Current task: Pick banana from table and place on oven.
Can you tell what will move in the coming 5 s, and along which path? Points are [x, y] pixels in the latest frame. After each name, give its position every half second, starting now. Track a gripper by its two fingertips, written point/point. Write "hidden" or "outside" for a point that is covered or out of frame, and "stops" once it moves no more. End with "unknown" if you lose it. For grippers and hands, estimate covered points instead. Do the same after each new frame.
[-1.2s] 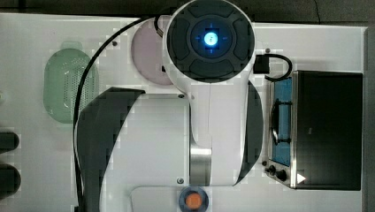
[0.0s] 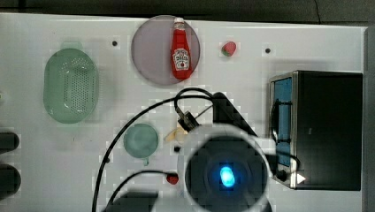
peeled yellow banana: [181, 129] [181, 129] [181, 129] hidden hidden [183, 108] [191, 101] [226, 96] [286, 104] [323, 118] [336, 125]
gripper: [218, 158]/[194, 126] [208, 139]/[189, 114] [196, 136]/[179, 117] [189, 147]/[173, 131] [183, 137]/[175, 129] [182, 126]/[176, 119] [190, 125]/[181, 116] [217, 120]/[207, 107] [293, 134]/[284, 121] [336, 139]/[326, 131] [345, 152]/[328, 141]

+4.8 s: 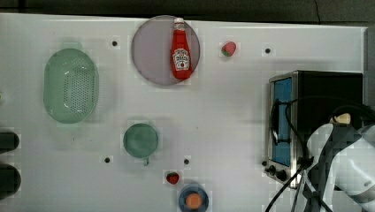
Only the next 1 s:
gripper: [344, 151]/[333, 143] [348, 148]/[322, 134] [354, 132]/[322, 117]

